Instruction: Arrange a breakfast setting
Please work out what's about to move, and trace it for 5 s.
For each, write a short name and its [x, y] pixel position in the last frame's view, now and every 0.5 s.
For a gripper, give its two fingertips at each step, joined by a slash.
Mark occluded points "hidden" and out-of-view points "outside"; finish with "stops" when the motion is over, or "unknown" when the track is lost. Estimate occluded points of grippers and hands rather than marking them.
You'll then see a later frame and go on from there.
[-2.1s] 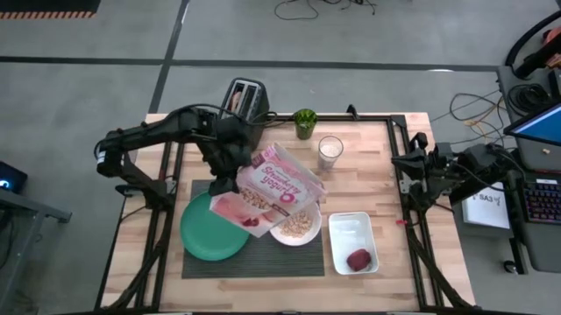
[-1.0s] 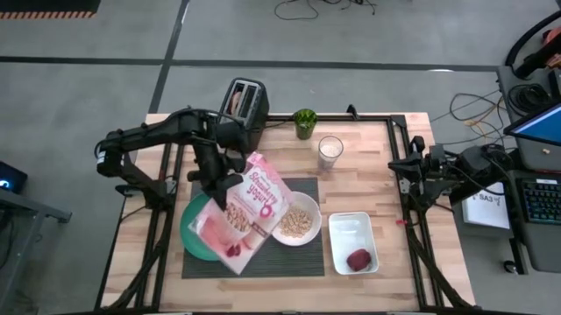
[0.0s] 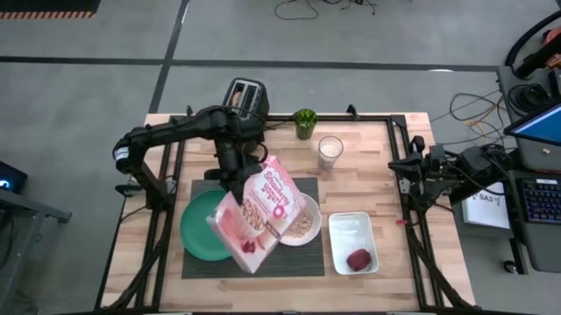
pink cereal bag: [257, 214] [249, 219] [251, 226] [254, 222] [252, 227] [250, 226] [248, 224] [273, 198] [294, 165] [294, 145] [289, 140]
robot's left gripper: [239, 206]/[239, 206] [233, 210]/[233, 210] [234, 211]/[234, 211] [238, 212]/[238, 212] [236, 214]/[236, 214] [232, 215]/[232, 215] [229, 216]/[229, 216] [243, 199]/[243, 199] [276, 155]/[276, 155] [272, 136]/[272, 136] [270, 136]/[270, 136]
robot's right gripper: [388, 166]/[388, 165] [388, 166]/[388, 165] [388, 165]/[388, 165] [388, 165]/[388, 165] [388, 165]/[388, 165] [388, 165]/[388, 165] [388, 165]/[388, 165] [389, 164]/[389, 163] [388, 158]/[388, 158] [389, 150]/[389, 150] [388, 150]/[388, 149]

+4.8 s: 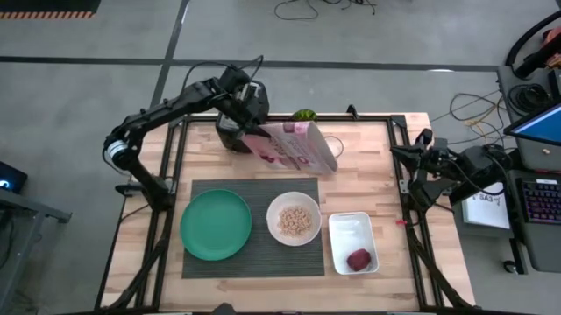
pink cereal bag: [292, 147] [284, 129] [277, 111] [272, 112] [275, 120] [283, 124] [298, 122] [354, 105] [389, 112] [384, 127] [376, 132]
robot's left gripper: [271, 136]/[271, 136] [277, 126]/[277, 126] [249, 109]/[249, 109] [235, 117]/[235, 117] [246, 126]/[246, 126] [255, 129]/[255, 129] [260, 125]/[258, 130] [258, 103]/[254, 119] [255, 112]/[247, 128] stops
robot's right gripper: [390, 149]/[390, 148] [382, 156]/[382, 155] [368, 162]/[368, 160] [345, 161]/[352, 145] [321, 137]/[331, 116] [312, 120]/[315, 114] [327, 110]/[327, 110] [386, 83]/[386, 83] [406, 109]/[406, 109] [394, 129]/[394, 129] [389, 132]/[390, 132]

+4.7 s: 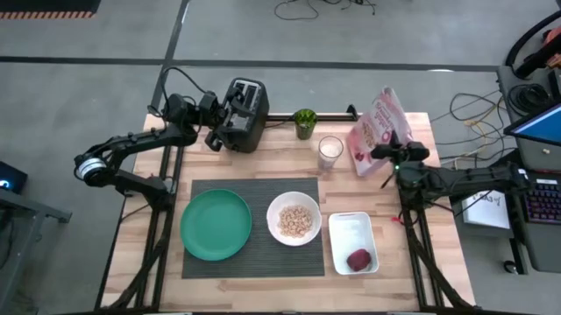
pink cereal bag: [379, 132] [373, 132] [368, 131] stops
robot's left gripper: [255, 115]/[248, 130] [255, 115]/[248, 130] [256, 116]/[249, 131] [257, 115]/[250, 130] [258, 110]/[253, 123] [261, 107]/[261, 117] [245, 106]/[252, 116] [231, 96]/[240, 106] [237, 97]/[243, 104] [236, 98]/[240, 101] [240, 98]/[240, 98]
robot's right gripper: [392, 132]/[392, 132] [384, 131]/[387, 131] [374, 127]/[385, 127] [372, 124]/[386, 123] [378, 116]/[392, 115] [382, 110]/[398, 108] [384, 110]/[400, 105] [375, 120]/[389, 112] [372, 124]/[386, 116] [365, 129]/[379, 121] [365, 129]/[379, 121]

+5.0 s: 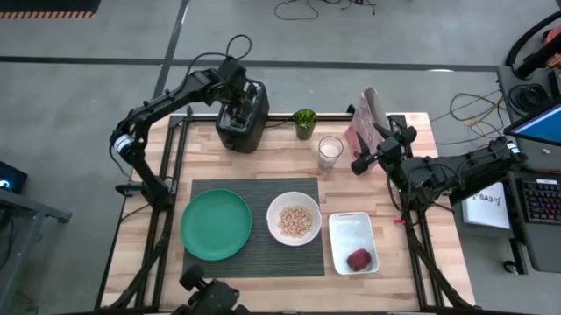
bagel half: hidden hidden hidden hidden hidden hidden hidden hidden hidden [239, 100] [231, 136]
robot's left gripper: [240, 98]/[240, 98] [233, 92]/[233, 92] [235, 96]/[239, 99] [231, 92]/[239, 98] [231, 96]/[238, 101] [234, 97]/[238, 100] [236, 99]/[240, 101] [238, 100]/[240, 102] [241, 98]/[241, 98] [239, 86]/[239, 86] [231, 105]/[231, 105]

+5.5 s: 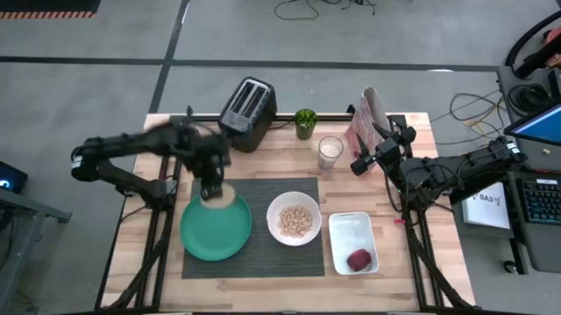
bagel half: [218, 195] [216, 199] [213, 203] [210, 207] stops
robot's left gripper: [220, 182]/[220, 182] [214, 203]/[214, 203] [211, 197]/[212, 200] [207, 189]/[209, 198] [252, 173]/[251, 184] [255, 158]/[255, 169] stops
robot's right gripper: [364, 130]/[378, 122] [361, 133]/[375, 124] [361, 134]/[374, 125] [360, 134]/[373, 125] [343, 157]/[350, 145] [343, 231]/[345, 217] [347, 261]/[345, 247] [353, 252]/[354, 238] [360, 267]/[358, 251] [357, 265]/[356, 249] [360, 261]/[359, 245]

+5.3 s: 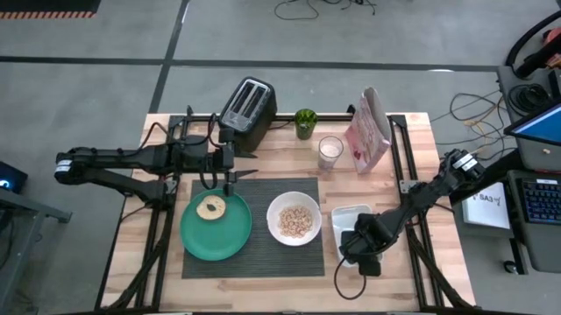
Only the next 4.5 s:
robot's right gripper: [362, 263]/[360, 248] [352, 258]/[352, 243] [363, 254]/[362, 238] [367, 260]/[360, 245] [359, 255]/[354, 240] [351, 244]/[349, 228] [349, 247]/[349, 230] [359, 262]/[356, 241] [354, 264]/[351, 245] [353, 262]/[351, 247]

